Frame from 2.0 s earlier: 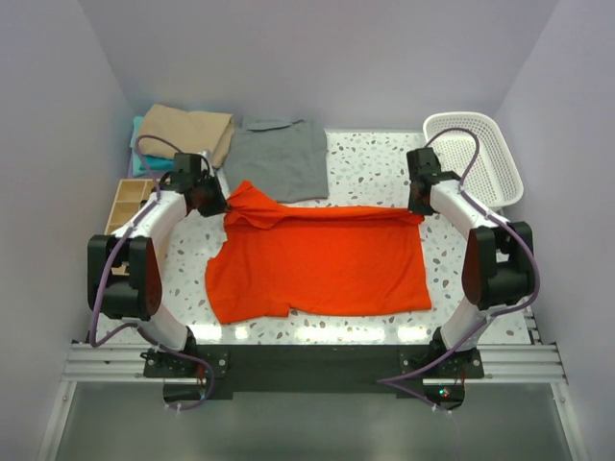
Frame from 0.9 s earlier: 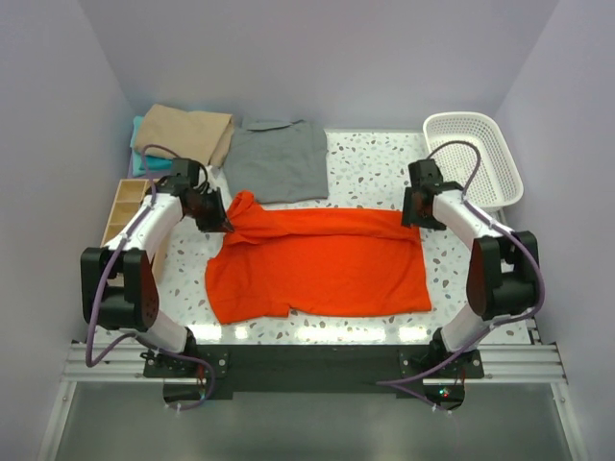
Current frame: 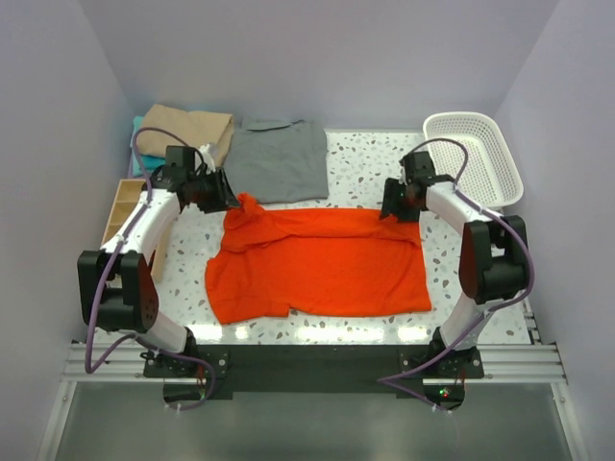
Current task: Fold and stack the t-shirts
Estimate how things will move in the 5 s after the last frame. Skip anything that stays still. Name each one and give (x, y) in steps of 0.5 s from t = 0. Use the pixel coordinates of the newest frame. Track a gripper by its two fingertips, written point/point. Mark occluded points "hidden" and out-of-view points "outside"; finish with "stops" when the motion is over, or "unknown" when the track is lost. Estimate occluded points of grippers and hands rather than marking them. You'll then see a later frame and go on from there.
orange t-shirt: (315, 262) (315, 262) (315, 262) (315, 262) (318, 261) (324, 259) (329, 257) stops
robot's left gripper: (231, 207)/(239, 205) (237, 198)/(245, 194) (241, 186)/(253, 182) (238, 195)/(254, 191) (244, 199)/(244, 199) (219, 194)/(219, 194) (201, 195)/(204, 194) (236, 195)/(251, 190) (251, 200)/(251, 200) (225, 194)/(225, 194) (191, 194)/(205, 187)
robot's right gripper: (380, 217)/(396, 220) (363, 218)/(378, 220) (362, 218)/(377, 220) (362, 218)/(377, 220) (363, 218)/(378, 221) (369, 220)/(382, 222) (382, 216)/(396, 218) stops

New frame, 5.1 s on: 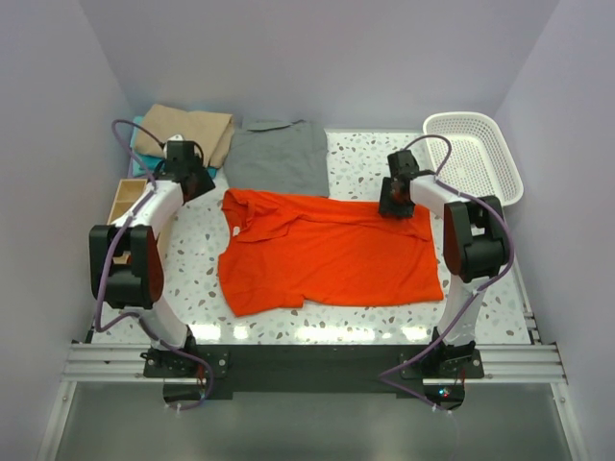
robot's left gripper: (195, 193)/(209, 186) (260, 183)/(272, 179) (251, 200)/(263, 195) (216, 214)/(232, 210) (234, 198)/(249, 194) (263, 216)/(277, 214) (248, 225)/(264, 223) (245, 226)/(261, 223) (244, 241)/(260, 239) (252, 256)/(268, 254) (235, 247)/(260, 244)
robot's right gripper: (385, 215)/(399, 217) (385, 215)/(399, 217) (385, 215)/(399, 217) (385, 215)/(399, 217) (386, 218)/(403, 220) (384, 224)/(401, 225) (383, 224)/(401, 225) (383, 227)/(401, 228) (387, 232)/(407, 234) (380, 229)/(398, 231) (324, 226)/(338, 226)

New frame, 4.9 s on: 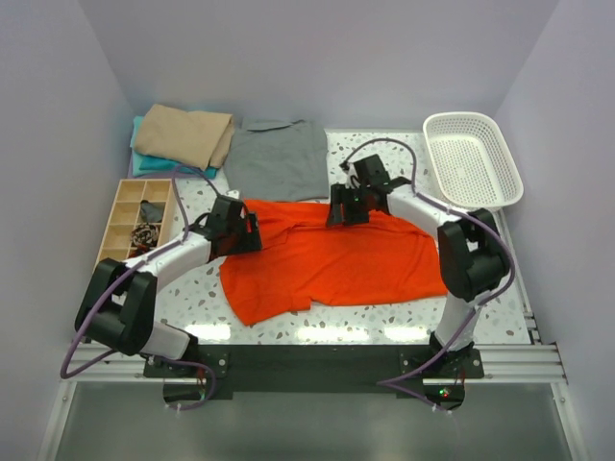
robot's left gripper: (237, 249)/(260, 245) (235, 236)/(258, 231) (239, 241)/(258, 236) (244, 241)/(254, 238) (246, 242)/(252, 241) (242, 240)/(256, 237) (248, 238)/(250, 237) (246, 234)/(249, 233) (237, 232)/(253, 229) stops
robot's right gripper: (328, 224)/(343, 223) (294, 233)/(307, 235) (277, 240)/(287, 241) (280, 242)/(285, 242) (280, 240)/(283, 240) (280, 238)/(287, 238) (283, 237)/(283, 237) (286, 238)/(286, 238) (282, 236)/(292, 235) (282, 234)/(285, 234) (283, 235)/(283, 235)

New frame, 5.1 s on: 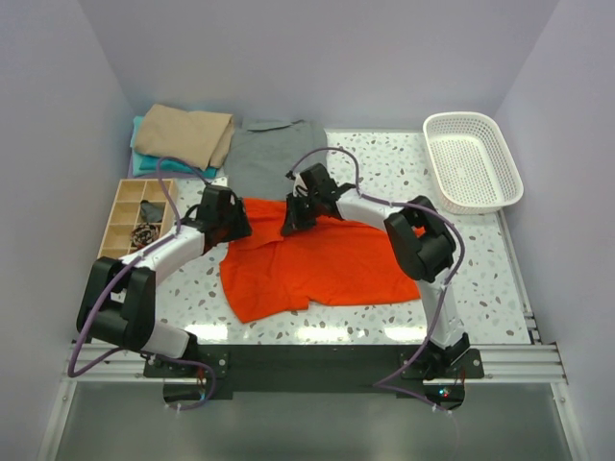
robot's left gripper: (234, 233)/(250, 229) (230, 232)/(246, 227) (230, 230)/(246, 226) (253, 205)/(267, 200) (250, 214)/(264, 210) (241, 200)/(258, 196) (230, 206)/(259, 201) (221, 292)/(247, 277) (223, 300)/(247, 283) (240, 266)/(240, 266) (236, 251)/(236, 251)
robot's right gripper: (282, 234)/(282, 234) (284, 243)/(284, 243) (291, 244)/(304, 241) (356, 203)/(372, 202) (373, 216)/(389, 217) (377, 217)/(393, 219) (359, 215)/(376, 214) (360, 249)/(376, 248) (364, 257)/(381, 256) (365, 268)/(376, 267) (359, 264)/(370, 264)

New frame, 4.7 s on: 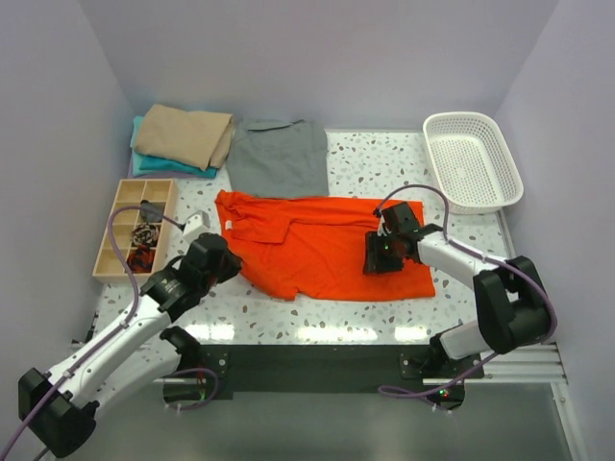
robot's left gripper: (239, 259)/(239, 259) (232, 244)/(232, 244) (230, 217)/(252, 208) (216, 243)/(238, 232) (231, 269)/(246, 260) (242, 267)/(242, 267) (237, 254)/(238, 254) (261, 212)/(270, 208) (251, 216)/(268, 209) (242, 254)/(256, 249) (250, 250)/(261, 246)
robot's right gripper: (364, 271)/(376, 271) (357, 259)/(367, 259) (368, 265)/(379, 265) (370, 258)/(382, 258) (370, 256)/(381, 255) (371, 257)/(383, 257) (373, 258)/(384, 257) (372, 256)/(384, 255) (372, 256)/(384, 255) (372, 257)/(384, 256) (375, 253)/(387, 252)

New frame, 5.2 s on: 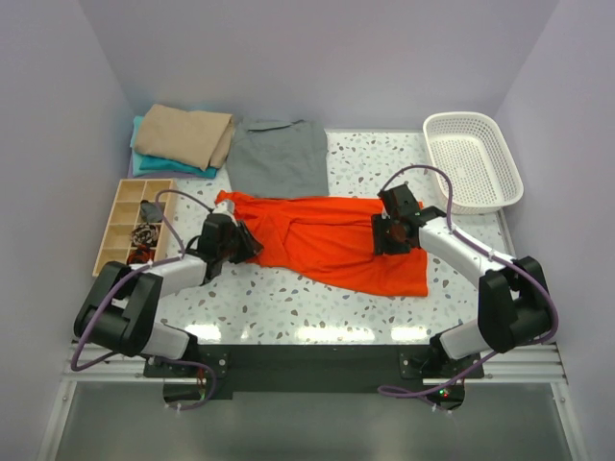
orange t-shirt: (325, 240) (326, 240) (326, 240) (325, 240) (324, 240) (323, 241) (320, 244) (310, 250) (301, 253) (301, 271) (311, 307)
robot's left gripper: (254, 249)/(262, 246) (260, 235)/(261, 235) (263, 238)/(263, 238) (256, 232)/(256, 232) (250, 242)/(250, 242) (247, 253)/(247, 253) (241, 273)/(241, 273) (217, 271)/(217, 271) (183, 192)/(183, 192) (110, 221)/(110, 221) (174, 194)/(174, 194)
robot's right gripper: (375, 253)/(388, 252) (378, 254)/(391, 253) (395, 259)/(417, 260) (403, 286)/(421, 295) (402, 291)/(414, 298) (408, 285)/(408, 285) (410, 283)/(410, 283) (409, 280)/(409, 280) (451, 202)/(451, 202) (516, 221)/(516, 221) (462, 216)/(462, 216)

